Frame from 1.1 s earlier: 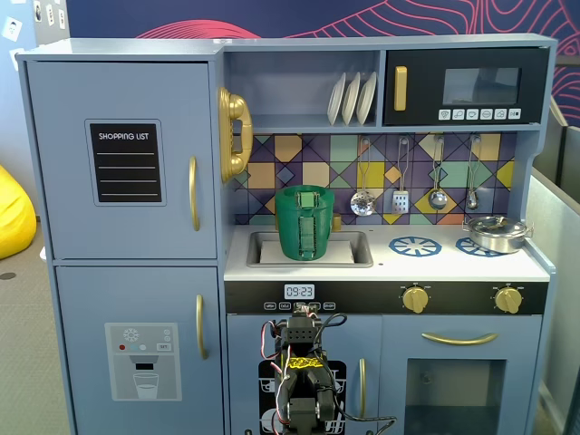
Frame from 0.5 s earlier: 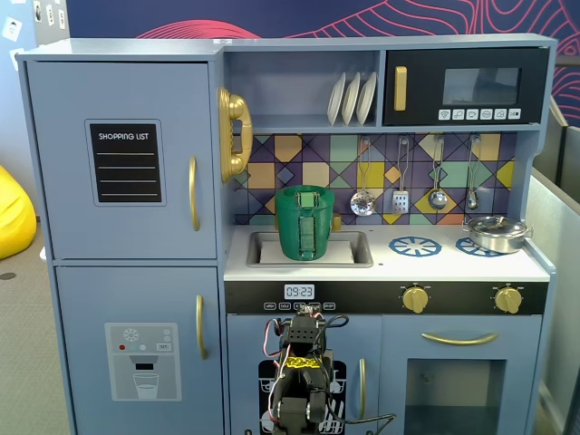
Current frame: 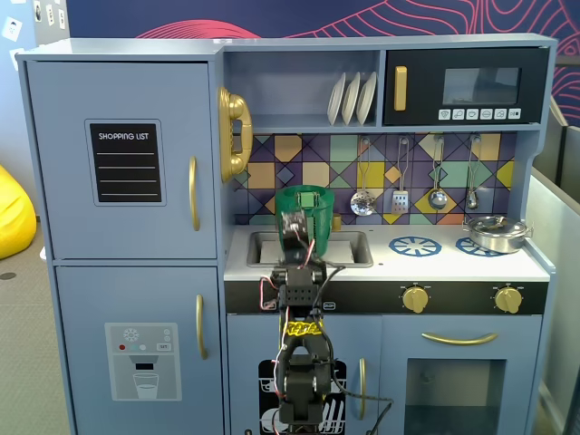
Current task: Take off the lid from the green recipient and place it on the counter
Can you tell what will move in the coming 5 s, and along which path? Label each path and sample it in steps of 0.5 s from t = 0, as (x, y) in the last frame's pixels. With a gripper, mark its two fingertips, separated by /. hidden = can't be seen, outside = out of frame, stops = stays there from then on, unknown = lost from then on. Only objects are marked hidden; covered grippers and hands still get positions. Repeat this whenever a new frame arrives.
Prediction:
green round lid: (304, 198) (304, 198) (304, 198) (304, 198) (304, 198) (304, 198) (305, 197) (349, 193) (393, 190) (407, 217) (413, 253)
black robot gripper: (301, 249)/(292, 249) (312, 216)/(295, 216) (318, 207)/(298, 207) (323, 198)/(300, 198) (325, 196)/(302, 196) (319, 196)/(300, 198) (317, 195)/(300, 197) (356, 194)/(338, 195) (395, 194)/(376, 193) (408, 222)/(389, 220) (417, 256)/(398, 251)

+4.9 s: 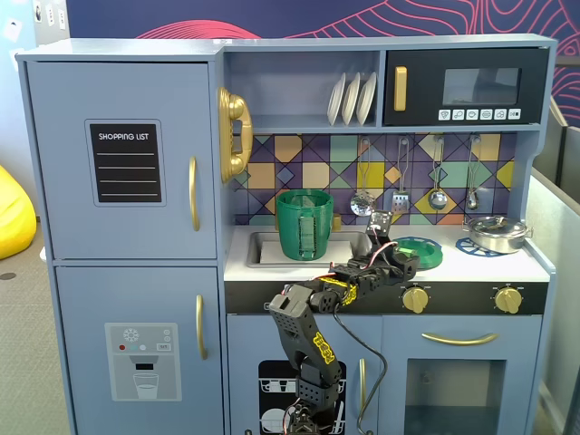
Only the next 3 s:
black robot gripper: (417, 256)/(398, 251) (418, 256)/(397, 251) (383, 277)/(363, 273) (347, 297)/(329, 295) (324, 312)/(308, 312) (319, 321)/(307, 321) (314, 330)/(306, 330)

